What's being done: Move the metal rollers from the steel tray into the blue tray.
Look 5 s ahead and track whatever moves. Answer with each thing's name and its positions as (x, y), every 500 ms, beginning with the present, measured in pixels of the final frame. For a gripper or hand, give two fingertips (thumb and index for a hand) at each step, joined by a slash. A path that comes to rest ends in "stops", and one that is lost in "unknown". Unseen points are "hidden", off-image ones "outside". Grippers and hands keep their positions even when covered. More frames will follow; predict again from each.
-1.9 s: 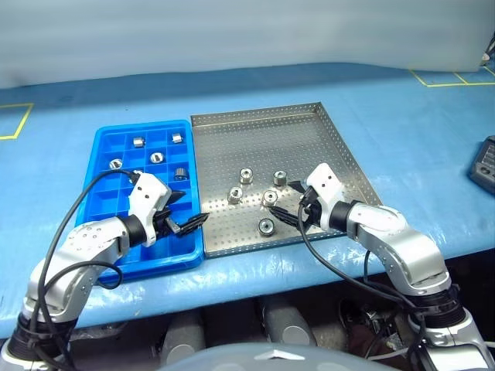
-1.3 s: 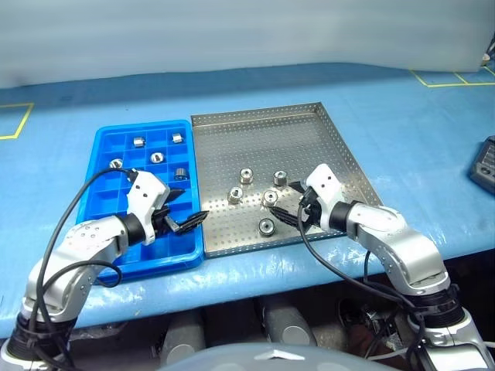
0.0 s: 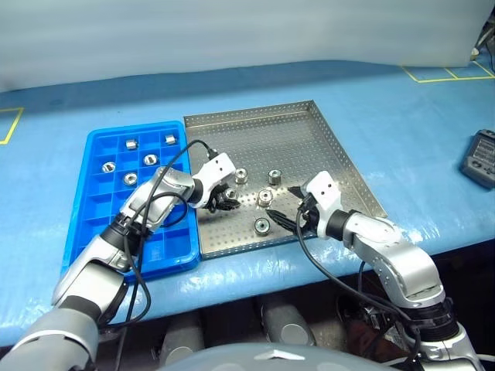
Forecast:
metal roller: (230, 196) (214, 163) hidden hidden hidden hidden (110, 200) (98, 206) (92, 209) (94, 208) hidden
metal roller: (241, 176) (241, 176) (244, 176) (247, 176) (249, 176) (252, 176) (249, 176) (239, 175) (233, 175) (189, 146) (149, 180)
metal roller: (275, 177) (275, 177) (278, 178) (281, 179) (283, 179) (286, 179) (283, 179) (273, 177) (268, 176) (269, 176) (287, 180)
metal roller: (309, 189) hidden hidden hidden (319, 192) (322, 192) (321, 192) hidden (302, 186) (306, 187) (323, 193)
left gripper: (230, 188)/(241, 204) (212, 156)/(225, 165) (168, 157)/(184, 159) (142, 171)/(157, 173) (116, 186)/(131, 186) (115, 174)/(158, 171) (197, 143)/(234, 155) (231, 167)/(253, 176) (229, 170)/(243, 176) (184, 141)/(202, 143) (141, 176)/(161, 177)
right gripper: (265, 210)/(287, 188) (260, 211)/(280, 187) (250, 212)/(269, 188) (243, 215)/(261, 190) (235, 219)/(253, 192) (234, 219)/(253, 192) (245, 216)/(265, 191) (254, 215)/(275, 192) (254, 213)/(275, 190) (244, 215)/(264, 190) (224, 224)/(241, 194)

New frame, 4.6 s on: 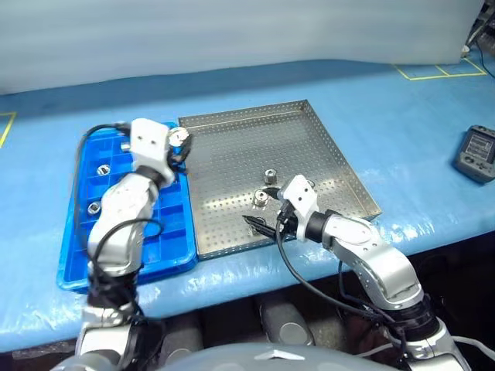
metal roller: (94, 208) hidden hidden hidden (108, 200) (90, 211) (84, 215) (97, 206) hidden (138, 184) hidden
metal roller: (178, 138) (142, 191) (144, 203) (146, 216) hidden (120, 237) (116, 240) hidden (152, 217) (159, 213) (155, 217)
metal roller: (261, 199) hidden hidden hidden (271, 199) (257, 197) (251, 193) (186, 153) (126, 199) (118, 230) hidden
metal roller: (258, 226) hidden hidden hidden (267, 227) (255, 225) (251, 225) (260, 226) (277, 231) hidden (279, 233)
metal roller: (270, 176) (292, 181) (293, 181) (291, 181) (282, 179) (266, 175) (261, 175) (272, 177) (298, 183) (306, 185) (302, 184)
metal roller: (307, 187) (327, 195) (328, 195) (328, 195) hidden (301, 186) (297, 185) (309, 188) (334, 199) (342, 202) (337, 200)
left gripper: (173, 134)/(192, 135) (133, 186)/(153, 187) (130, 196)/(159, 199) (140, 191)/(184, 197) (217, 167)/(246, 183) (249, 188)/(271, 203) (248, 186)/(261, 196) (180, 148)/(200, 151) (118, 195)/(139, 194) (111, 219)/(136, 219) (124, 188)/(168, 191)
right gripper: (242, 216)/(261, 189) (220, 226)/(236, 196) (221, 227)/(237, 197) (230, 225)/(247, 196) (261, 215)/(283, 191) (268, 215)/(292, 193) (265, 213)/(289, 191) (229, 216)/(248, 187) (201, 230)/(213, 196) (192, 238)/(202, 200) (214, 227)/(228, 194)

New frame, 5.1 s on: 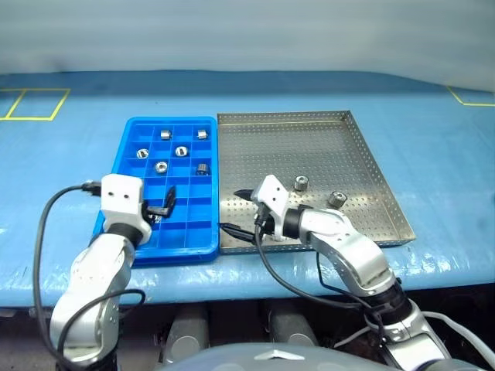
metal roller: hidden (108, 201) (99, 206) (101, 206) (102, 205) (102, 205) (110, 200) (115, 197) (120, 194) (129, 189) (144, 183)
metal roller: (154, 217) hidden (126, 232) (128, 231) (128, 231) (128, 231) (135, 227) (139, 224) (144, 222) (151, 217) (163, 211)
metal roller: hidden hidden (95, 261) (97, 259) (97, 259) (98, 258) (105, 252) (109, 249) (113, 246) (120, 240) hidden
metal roller: (279, 233) (266, 226) (259, 225) (255, 218) (242, 195) (232, 180) (237, 182) (244, 182) (230, 174) (206, 160) (195, 173)
metal roller: (301, 183) (279, 178) (271, 177) hidden hidden (274, 177) (286, 179) (287, 179) (292, 181) (299, 183) (312, 187)
metal roller: (336, 199) (315, 191) (308, 188) (309, 189) (309, 189) (310, 189) (317, 192) (322, 193) (327, 196) (336, 199) (350, 206)
left gripper: (126, 182)/(174, 185) (203, 164)/(233, 188) (218, 185)/(244, 213) (219, 206)/(244, 236) (219, 205)/(243, 235) (216, 203)/(242, 231) (210, 203)/(237, 230) (206, 204)/(234, 229) (193, 203)/(224, 224) (172, 202)/(207, 216) (155, 206)/(196, 217)
right gripper: (218, 225)/(234, 192) (250, 223)/(271, 202) (254, 223)/(274, 208) (252, 225)/(272, 209) (249, 224)/(271, 206) (235, 207)/(260, 188) (220, 180)/(249, 169) (228, 178)/(250, 171) (220, 172)/(235, 166) (196, 160)/(210, 151) (183, 179)/(198, 167)
human hand: outside outside (277, 181)/(272, 174) (272, 216)/(255, 213) (302, 195)/(294, 188) (416, 257)/(409, 247) (460, 316)/(459, 307) (472, 344)/(471, 333) (473, 350)/(475, 341) (476, 349)/(480, 345) outside

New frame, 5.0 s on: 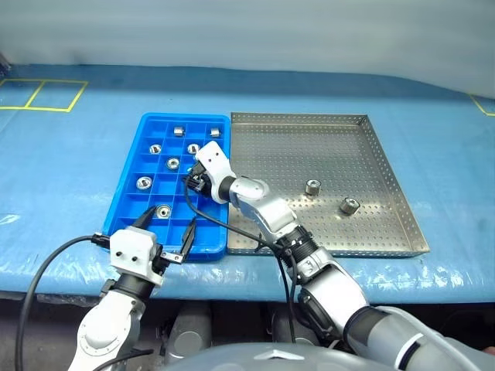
metal roller: (144, 183) (145, 182) (131, 189) (119, 195) (117, 196) (118, 196) (118, 195) (120, 194) (123, 192) (125, 191) (134, 187)
metal roller: (163, 211) (165, 211) hidden (142, 222) (140, 223) (141, 223) (142, 223) (143, 222) (145, 221) (147, 220) (154, 215)
metal roller: hidden hidden (119, 241) (111, 247) (110, 248) (110, 247) (111, 247) (113, 245) (115, 243) (117, 242) (124, 237)
metal roller: (195, 173) (192, 184) (179, 189) (168, 190) (166, 190) (166, 189) (167, 189) (169, 189) (172, 188) (173, 187) (180, 185)
metal roller: (312, 187) (313, 188) (300, 183) (288, 179) (291, 168) (266, 177) (250, 188) (251, 187) (254, 188) (244, 183) (204, 175)
metal roller: (350, 206) (350, 206) (337, 200) (327, 195) (326, 194) (326, 194) (327, 194) (328, 195) (330, 196) (332, 196) (340, 200)
left gripper: (155, 206)/(196, 217) (159, 204)/(199, 216) (184, 196)/(220, 212) (198, 194)/(230, 214) (200, 195)/(232, 215) (200, 196)/(232, 215) (199, 196)/(232, 215) (198, 197)/(231, 216) (197, 200)/(229, 218) (191, 203)/(223, 220) (166, 204)/(203, 219)
right gripper: (183, 179)/(198, 167) (173, 182)/(199, 163) (228, 152)/(259, 143) (267, 163)/(295, 158) (276, 176)/(301, 171) (274, 177)/(300, 173) (260, 175)/(288, 171) (237, 171)/(269, 167) (234, 182)/(264, 176) (233, 183)/(250, 177) (191, 180)/(208, 169)
human hand: outside outside (467, 349)/(465, 340) (418, 236)/(418, 225) (332, 164)/(327, 158) (271, 178)/(249, 163) outside outside outside outside outside

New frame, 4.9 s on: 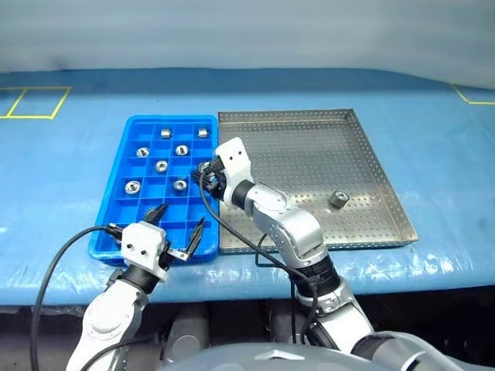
metal roller: (133, 187) (137, 185) (136, 186) (121, 194) (109, 200) (105, 202) (101, 205) (108, 201) (138, 184) (146, 182) (149, 181)
metal roller: (153, 215) (157, 213) (156, 214) (143, 222) (133, 227) (131, 229) (127, 231) (133, 228) (158, 213) (166, 209) (168, 209)
metal roller: (123, 238) (128, 235) (127, 235) (113, 245) (103, 253) (101, 255) (97, 259) (103, 253) (128, 233) (135, 230) (137, 229)
metal roller: (179, 185) (184, 184) (183, 184) (169, 188) (158, 193) (156, 194) (151, 196) (158, 193) (185, 183) (193, 182) (192, 180)
metal roller: (205, 169) (200, 203) (202, 211) (190, 215) hidden hidden hidden (173, 220) hidden hidden hidden
metal roller: (339, 199) (343, 202) (341, 201) hidden (317, 190) (311, 187) (291, 175) (230, 166) (185, 204) (182, 229) (184, 233)
left gripper: (167, 203)/(204, 218) (163, 208)/(200, 223) (172, 205)/(210, 221) (194, 196)/(228, 217) (206, 194)/(237, 216) (206, 198)/(236, 220) (202, 202)/(233, 223) (183, 209)/(218, 225) (152, 229)/(192, 239) stops
right gripper: (192, 173)/(210, 162) (186, 209)/(203, 196) (198, 195)/(219, 178) (264, 166)/(299, 161) (299, 175)/(332, 175) (298, 183)/(322, 181) (279, 174)/(299, 169) (217, 170)/(236, 159) (172, 213)/(190, 194) (169, 233)/(183, 209) (170, 232)/(187, 205)
human hand: outside outside outside outside outside outside outside outside outside (264, 175)/(261, 164) (208, 182)/(197, 174)

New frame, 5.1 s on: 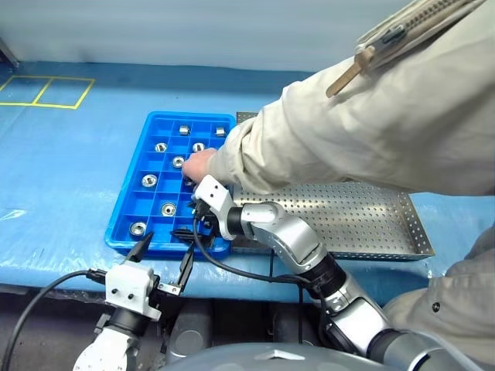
metal roller: (149, 181) (149, 181) (149, 181) (142, 183) (135, 187) (128, 190) (128, 190) (140, 185) (149, 182) (153, 180) (155, 179)
metal roller: (169, 209) (169, 209) (169, 209) (163, 212) (156, 215) (150, 218) (150, 218) (160, 213) (168, 210) (172, 208) (173, 208)
metal roller: (138, 229) (138, 229) (138, 229) (132, 232) (125, 237) (120, 241) (120, 241) (129, 234) (137, 229) (141, 227) (142, 226)
metal roller: (192, 180) (222, 178) (296, 176) (292, 175) hidden (274, 174) (267, 172) (214, 153) (201, 170) (192, 183) (196, 185)
metal roller: hidden hidden hidden hidden (202, 212) (196, 213) (196, 213) (205, 211) (212, 210) hidden (217, 210)
metal roller: (184, 234) (184, 234) (184, 234) (178, 236) (173, 239) (168, 242) (168, 242) (176, 237) (182, 234) (185, 232) (187, 232)
left gripper: (152, 232)/(194, 242) (153, 230)/(194, 241) (154, 229)/(195, 240) (161, 221)/(200, 235) (173, 213)/(211, 230) (179, 212)/(216, 229) (179, 213)/(215, 230) (164, 229)/(203, 240) (161, 232)/(201, 242) stops
right gripper: (170, 232)/(188, 204) (170, 231)/(188, 204) (171, 230)/(189, 203) (190, 183)/(216, 164) (250, 143)/(283, 140) (263, 162)/(292, 159) (258, 169)/(276, 165) (204, 158)/(221, 148) (190, 176)/(207, 164) (175, 190)/(196, 170) (177, 183)/(200, 167)
human hand: (196, 184)/(184, 175) (228, 185)/(224, 169) (315, 179)/(315, 160) (489, 355)/(473, 340) outside outside outside outside outside outside outside

